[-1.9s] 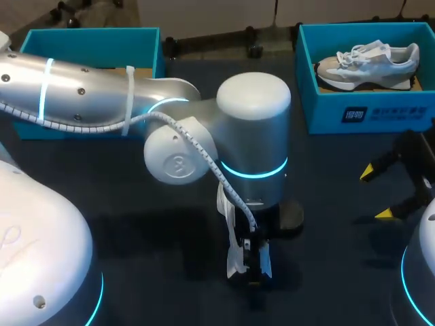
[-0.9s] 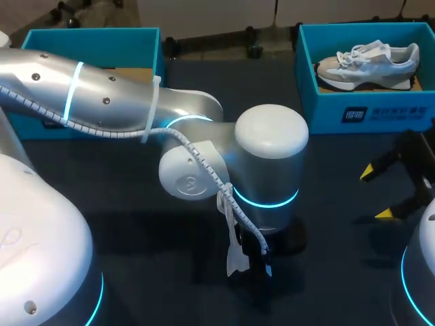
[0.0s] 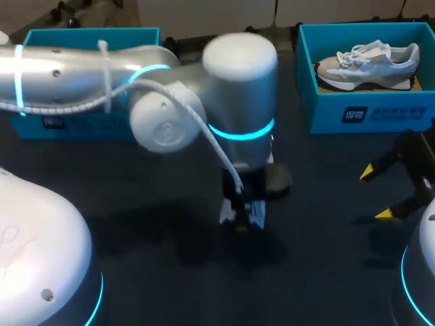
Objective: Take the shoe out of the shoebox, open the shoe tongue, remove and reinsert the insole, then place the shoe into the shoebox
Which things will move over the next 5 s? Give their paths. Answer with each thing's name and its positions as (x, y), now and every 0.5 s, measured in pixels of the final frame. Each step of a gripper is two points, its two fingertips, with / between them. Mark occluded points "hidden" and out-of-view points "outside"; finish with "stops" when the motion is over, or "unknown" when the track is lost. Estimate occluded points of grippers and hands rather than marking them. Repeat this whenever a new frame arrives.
white sneaker with black N logo: (247, 174) (218, 130) (182, 92) (157, 78) (129, 57) (94, 29) (59, 12) (41, 7) (34, 7) (32, 15) (44, 26)
robot's left gripper: (243, 225)/(243, 230) (214, 179)/(214, 185) (173, 140)/(172, 145) (127, 108)/(125, 113) (119, 105)/(118, 110) (72, 60)/(70, 64) (30, 45)/(27, 49) (16, 42)/(13, 45) (7, 42)/(5, 45) outside outside

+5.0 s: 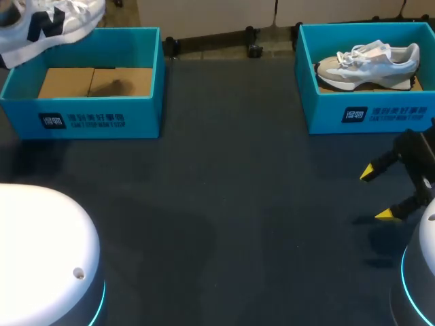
white sneaker with black N logo: (44, 26) (53, 38) (61, 57) (66, 57) (69, 57) (71, 60) (75, 67) (79, 74) (82, 81) (85, 89) (86, 93)
robot's left gripper: outside outside outside (7, 57)/(0, 56) (9, 53)/(3, 52) (12, 53)/(6, 52) (24, 57)/(17, 57) (25, 74)/(18, 73) (26, 84)/(20, 83) (32, 92)/(26, 91) (33, 98)/(28, 97)

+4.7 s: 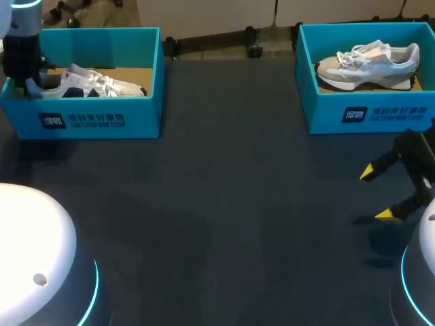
robot's left gripper: (32, 95)/(26, 95) (36, 101)/(30, 100) (38, 105)/(32, 104) (40, 105)/(31, 105) (49, 98)/(29, 96) (48, 80)/(15, 78) (37, 69)/(1, 68) (34, 76)/outside stops
robot's right gripper: (377, 217)/(364, 183) (377, 217)/(364, 183) (377, 217)/(364, 183) (377, 217)/(364, 183) (377, 217)/(364, 183) (377, 217)/(364, 183) (377, 217)/(364, 183) (380, 204)/(368, 170) (387, 155)/(389, 126) (382, 138)/(386, 112) (372, 112)/(391, 91)

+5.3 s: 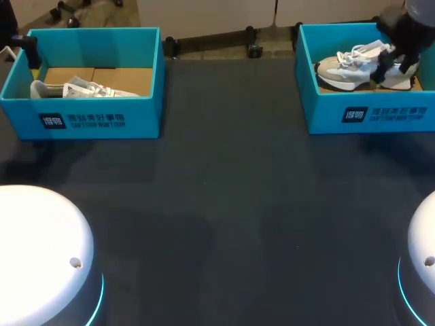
robot's right gripper: (375, 88)/(399, 74) (392, 64)/(422, 55) (394, 62)/(424, 54) (396, 55)/(427, 47) (399, 54)/(428, 47) (406, 58)/(426, 53) (405, 63)/(422, 59) (406, 64)/(419, 62) (402, 64)/(425, 60) (401, 69)/(424, 65) (399, 73)/(422, 70)

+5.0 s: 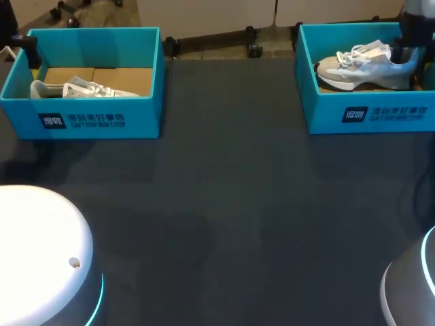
beige and white sneaker: (369, 67) (369, 65) (374, 55) (383, 31) (386, 11) (373, 24) (357, 46) (338, 71) (308, 111) (281, 146) (259, 170)
robot's right gripper: (399, 73)/(422, 70) (411, 73)/(417, 72) (417, 56)/(423, 56) (434, 32)/outside outside (423, 33)/(431, 33) (408, 65)/(417, 65) (405, 76)/(414, 76) (368, 127)/(376, 127) (361, 137)/(369, 137) (333, 170)/(340, 171)

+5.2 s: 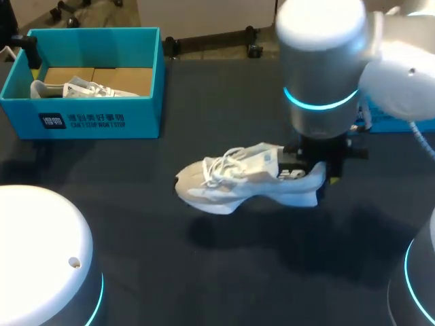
beige and white sneaker: (250, 179) (244, 195) (238, 210) (231, 221) (223, 228) (218, 232) stops
robot's right gripper: (321, 180)/(329, 181) (308, 201)/(316, 202) (305, 215)/(313, 215) (293, 219)/(300, 219) (285, 224)/(292, 224) (284, 223)/(291, 223) (281, 227)/(287, 226) (267, 222)/(297, 222) (267, 199)/(306, 192) (287, 195)/(315, 178) (305, 191)/(322, 173)

